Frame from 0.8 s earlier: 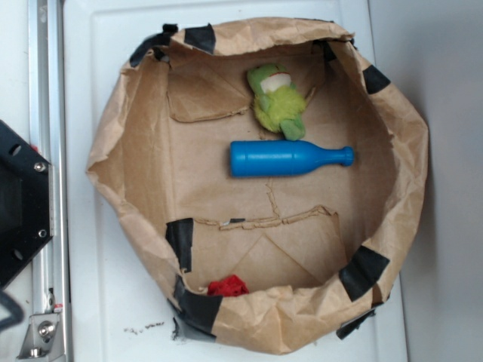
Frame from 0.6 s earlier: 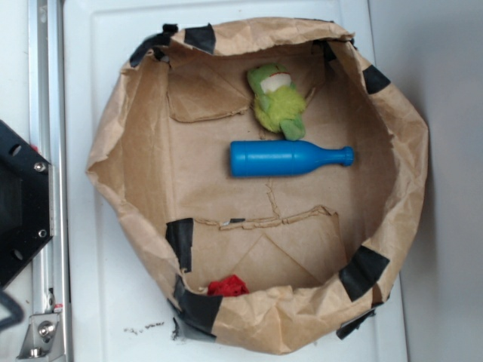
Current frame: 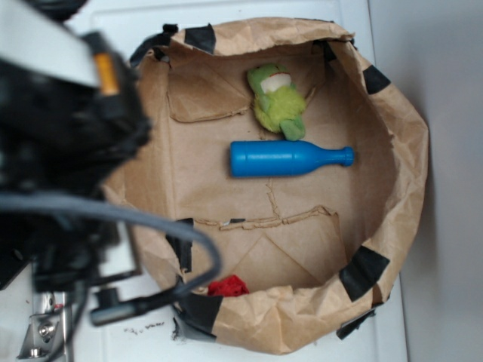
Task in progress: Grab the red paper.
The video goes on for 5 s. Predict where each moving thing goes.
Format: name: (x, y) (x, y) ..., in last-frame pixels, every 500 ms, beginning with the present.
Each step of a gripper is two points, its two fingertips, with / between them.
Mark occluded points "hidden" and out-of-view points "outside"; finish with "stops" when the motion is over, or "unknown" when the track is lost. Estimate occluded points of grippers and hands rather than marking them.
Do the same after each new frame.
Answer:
black robot gripper: (30, 192)/(102, 245) (153, 200)/(217, 238) (163, 202)/(225, 240) (173, 203)/(234, 242) (195, 143)/(255, 172) (199, 166)/(259, 195) (202, 179)/(261, 208) (204, 182)/(262, 210) (218, 212)/(271, 238) (212, 252)/(263, 277) (196, 276)/(248, 300)

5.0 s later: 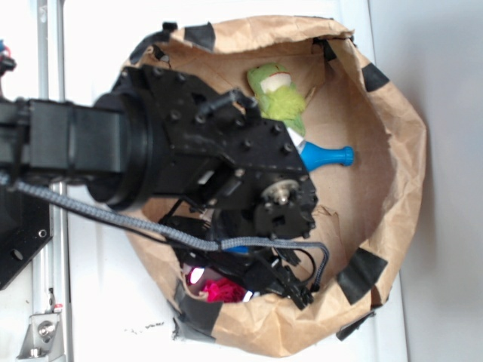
black robot gripper: (196, 276)/(248, 300) (201, 278)/(252, 302) (214, 284)/(259, 307) (212, 285)/(255, 311) (216, 292)/(246, 310) (218, 296)/(239, 308) (217, 286)/(238, 297) (216, 273)/(237, 284) (215, 260)/(236, 271) (210, 230)/(231, 241) (200, 191)/(222, 203)

